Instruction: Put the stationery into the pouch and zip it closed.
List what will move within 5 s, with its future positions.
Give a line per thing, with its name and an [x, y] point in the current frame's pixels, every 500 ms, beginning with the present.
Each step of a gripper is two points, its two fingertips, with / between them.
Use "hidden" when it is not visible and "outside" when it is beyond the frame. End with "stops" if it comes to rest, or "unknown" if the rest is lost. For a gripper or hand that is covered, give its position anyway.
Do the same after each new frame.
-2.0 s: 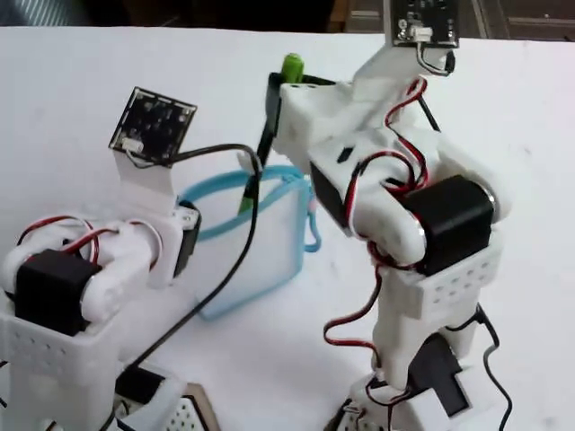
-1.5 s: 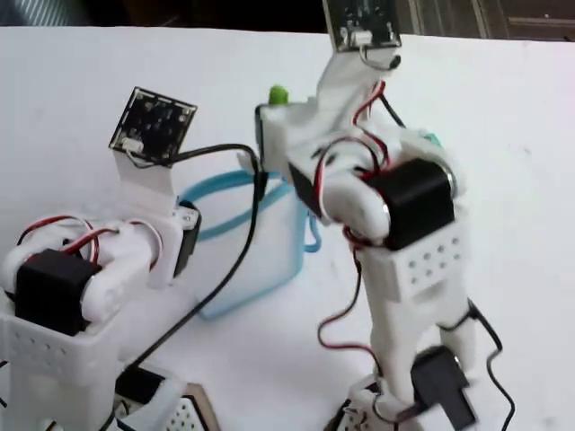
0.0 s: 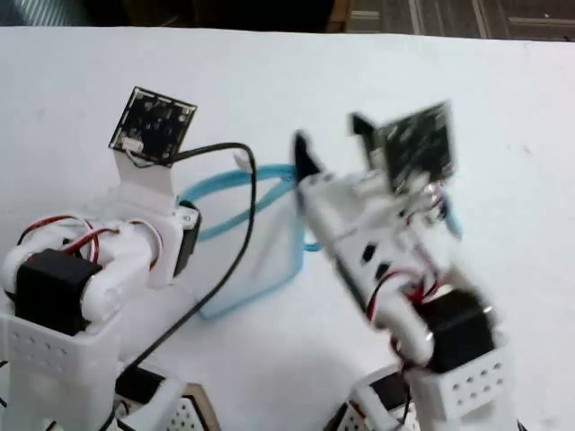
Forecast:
white pen: hidden hidden hidden hidden hidden hidden hidden [365, 200] [332, 188] [300, 175] [267, 163]
right gripper: [299, 132]/[354, 115] [320, 156]/[366, 139] [340, 180]/[378, 164] [356, 192]/[382, 179] [368, 176]/[383, 170] [376, 159]/[391, 156] [374, 157]/[391, 157] [371, 155]/[392, 159] [335, 145]/[357, 145] [300, 134]/[322, 132] [264, 124]/[287, 119]

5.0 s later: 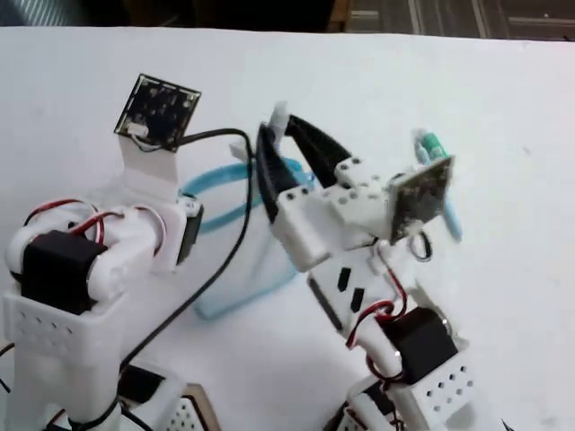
pink and white pen: hidden hidden hidden hidden hidden hidden hidden [395, 242] [332, 226] [304, 191] [277, 156]
right gripper: [264, 124]/[287, 119] [315, 143]/[342, 136] [367, 162]/[397, 154] [418, 181]/[452, 172] [419, 177]/[444, 172] [419, 174]/[437, 171] [430, 135]/[446, 135] [384, 219]/[401, 216] [320, 215]/[337, 208] [297, 164]/[315, 160] [274, 113]/[293, 111]

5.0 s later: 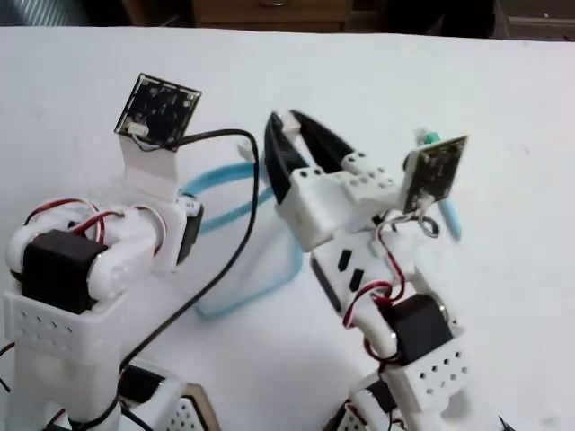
pink and white pen: [277, 156] [252, 184] hidden hidden hidden hidden hidden hidden hidden hidden hidden
light blue pen: [439, 190] [439, 190] [439, 190] hidden hidden [439, 190] [437, 183] [432, 170] [428, 158] [399, 163] [355, 148]
right gripper: [274, 113]/[293, 111] [242, 151]/[260, 145] [235, 161]/[287, 140] [368, 155]/[415, 145] [418, 170]/[456, 161] [420, 183]/[448, 174] [423, 171]/[444, 165] [422, 150]/[441, 146] [421, 129]/[437, 127] [388, 133]/[404, 131] [342, 118]/[360, 116]

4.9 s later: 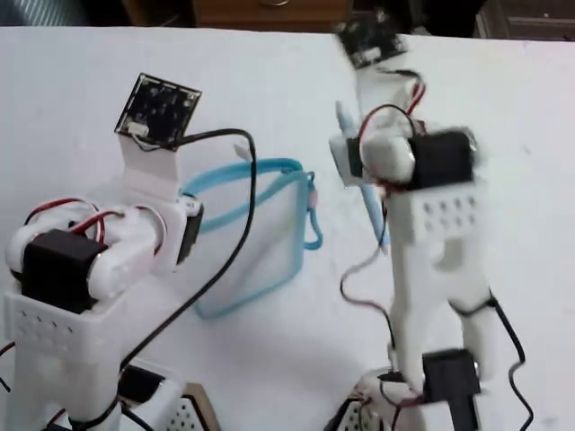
light blue pen: [363, 177] [340, 75] [315, 92] hidden hidden hidden hidden hidden hidden hidden hidden
right gripper: [345, 149]/[361, 145] [346, 32]/[367, 38] [323, 51]/[343, 60] [297, 91]/[325, 90] [271, 131]/[306, 119] [303, 129]/[343, 119] [394, 101]/[437, 101] [422, 125]/[464, 123] [423, 149]/[460, 142] [422, 159]/[450, 149] [429, 152]/[446, 145]

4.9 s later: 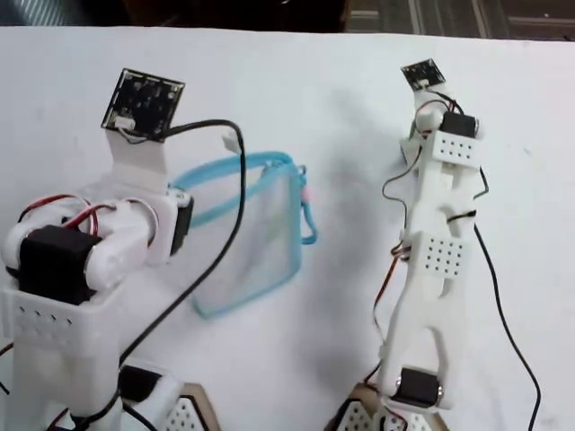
translucent pouch with blue zipper: [240, 231] [243, 232] [243, 232] [243, 232] [243, 232] [246, 233] [250, 235] [250, 235] [251, 235] [252, 237] [253, 239]
green and white glue stick: hidden hidden [467, 207] [384, 213] [352, 161] [313, 147] [264, 153] [282, 136] [286, 128] hidden hidden
left gripper: [171, 201]/[177, 206] [176, 202]/[182, 207] [176, 202]/[182, 207] [176, 202]/[182, 207] [176, 202]/[182, 207] [182, 204]/[189, 209] [190, 207]/[197, 211] stops
right gripper: [426, 159]/[443, 150] [440, 126]/[460, 126] [458, 189]/[480, 193] [374, 184]/[401, 189] [346, 125]/[384, 134] [306, 112]/[342, 121] [254, 119]/[285, 127] [271, 103]/[303, 110] [279, 94]/[307, 104] [264, 131]/[299, 128] [249, 169]/[291, 152]

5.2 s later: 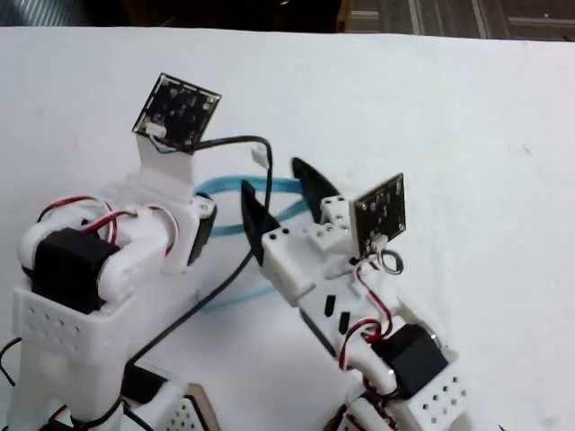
translucent pouch with blue zipper: [254, 240] [254, 236] [254, 236] [251, 232] [251, 231] [256, 229] [264, 225] [265, 223] [248, 217] [245, 199] [243, 198]
left gripper: [193, 207]/[199, 212] [193, 207]/[199, 212] [193, 207]/[199, 212] [192, 207]/[198, 211] [191, 207]/[198, 211] [199, 197]/[205, 202] [209, 185]/[214, 190] [215, 175]/[220, 180] [204, 168]/[210, 173] [191, 153]/[198, 157] [188, 149]/[194, 154]
right gripper: [245, 181]/[295, 159] [292, 215]/[344, 176] [307, 226]/[365, 188] [301, 218]/[341, 187] [296, 210]/[312, 201] [296, 222]/[321, 210] [296, 239]/[339, 217] [295, 252]/[343, 227] [291, 254]/[306, 244] [293, 265]/[320, 241] [296, 270]/[331, 241]

